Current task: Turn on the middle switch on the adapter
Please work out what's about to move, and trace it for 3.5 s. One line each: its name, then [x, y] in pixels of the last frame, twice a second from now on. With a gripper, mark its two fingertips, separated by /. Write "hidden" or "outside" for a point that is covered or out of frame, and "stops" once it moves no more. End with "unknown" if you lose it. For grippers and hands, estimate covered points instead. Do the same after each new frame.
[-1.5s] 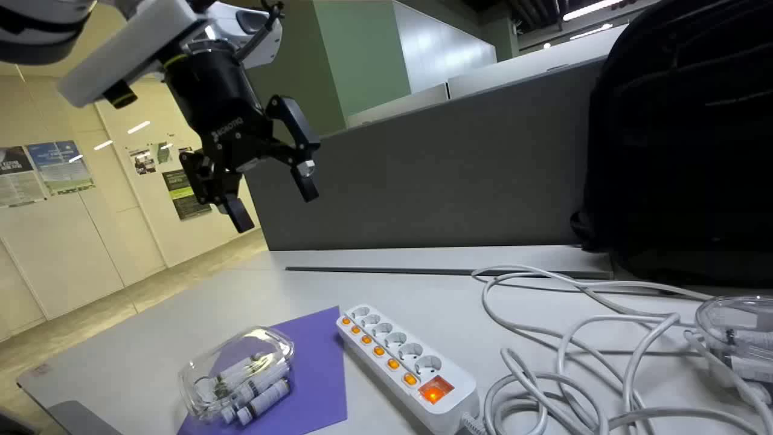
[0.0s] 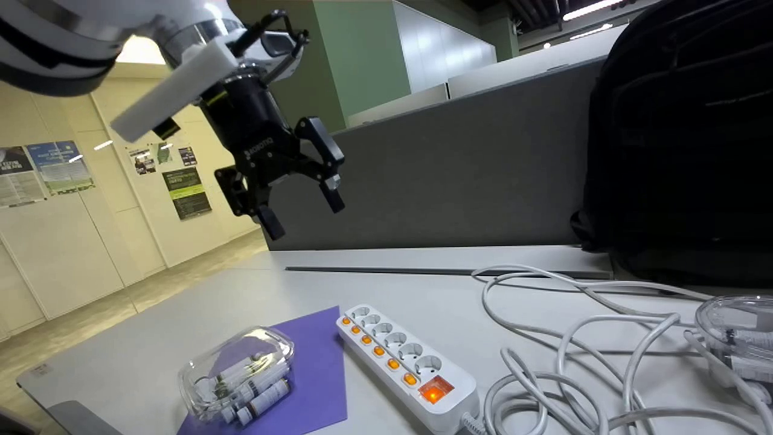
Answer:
black two-finger gripper: [277, 236]/[338, 209] [323, 276]/[363, 263] [349, 306]/[361, 304] [356, 320]/[362, 318] [358, 334]/[364, 331] [360, 347]/[366, 345] [365, 349]/[371, 346] [371, 349]/[377, 347]

